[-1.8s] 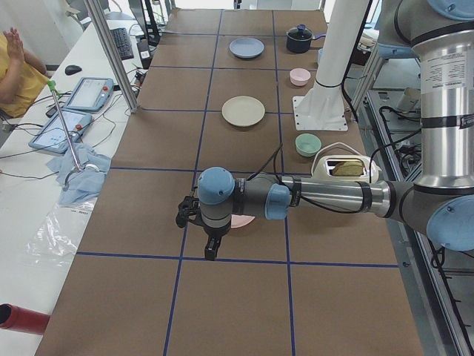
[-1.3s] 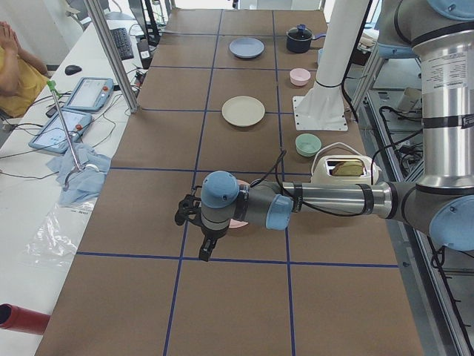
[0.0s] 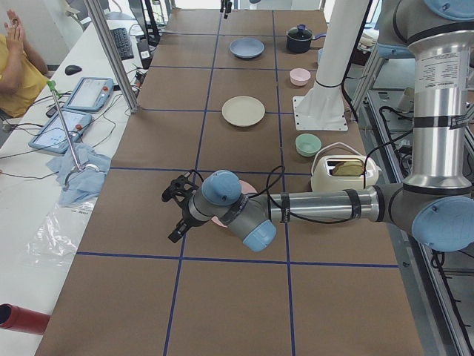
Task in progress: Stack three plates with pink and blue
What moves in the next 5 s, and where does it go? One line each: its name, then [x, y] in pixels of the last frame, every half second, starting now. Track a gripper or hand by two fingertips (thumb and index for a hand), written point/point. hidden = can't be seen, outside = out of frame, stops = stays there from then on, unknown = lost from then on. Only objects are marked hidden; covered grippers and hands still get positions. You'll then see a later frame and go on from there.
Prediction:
pink plate: [232, 203] [232, 203] [232, 203] [232, 203] [233, 202] [233, 192] [227, 160] [230, 129] [238, 110] [242, 108] [243, 109]
human hand on the left: [6, 24]/[15, 19] [4, 26]/[11, 19] [3, 27]/[7, 18] [1, 22]/[4, 11] [0, 18]/[3, 8] [0, 22]/[3, 13] [1, 21]/[3, 11] [0, 17]/[3, 6] [0, 15]/[4, 5] [2, 21]/[6, 10] [5, 20]/[11, 10]
robot's left gripper: [174, 235]/[192, 215] [201, 236]/[211, 215] [211, 236]/[219, 216] [218, 231]/[224, 217] [222, 229]/[226, 219] [225, 219]/[226, 217] [221, 185]/[221, 184] [220, 138]/[221, 137] [230, 122]/[230, 122] [236, 120]/[236, 119] [231, 128]/[233, 119]

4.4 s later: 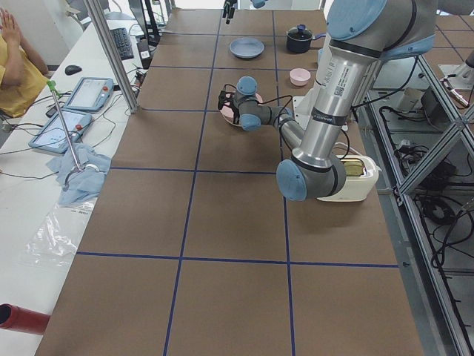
blue plate: [247, 47] [247, 47] [247, 47] [247, 47] [247, 47] [247, 47] [240, 51] [233, 55] [226, 59] [232, 74] [240, 91]
human hand on the left: [1, 22]/[4, 10] [4, 20]/[9, 10] [8, 19]/[14, 9] outside outside outside outside outside outside outside outside
robot's left gripper: [235, 120]/[235, 119] [235, 124]/[236, 119] [214, 145]/[222, 131] [194, 176]/[210, 163] [193, 179]/[209, 166] [193, 179]/[210, 166] [193, 179]/[209, 166] [191, 181]/[207, 168] [184, 211]/[199, 193] [184, 244]/[195, 221] [190, 245]/[200, 221]
robot's right gripper: [227, 25]/[224, 19] [227, 25]/[224, 19] [231, 30]/[229, 24] [243, 34]/[241, 29] [248, 40]/[245, 35] [248, 42]/[247, 39] [246, 42]/[246, 41] [237, 45]/[237, 44] [224, 50]/[224, 50] [230, 63]/[230, 63] [242, 82]/[242, 82]

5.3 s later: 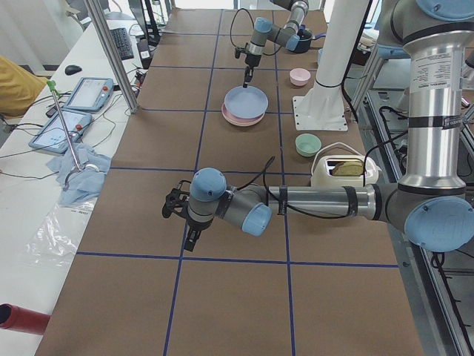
robot's left gripper: [191, 245]/[201, 222] [194, 248]/[203, 224] [199, 254]/[206, 229] [206, 257]/[211, 232] [214, 257]/[220, 231] stops
robot's right gripper: [244, 88]/[244, 87] [241, 88]/[240, 83] [223, 65]/[222, 57] [215, 32]/[212, 24] [225, 17]/[221, 10] [235, 12]/[233, 6] [236, 8]/[234, 2] stops

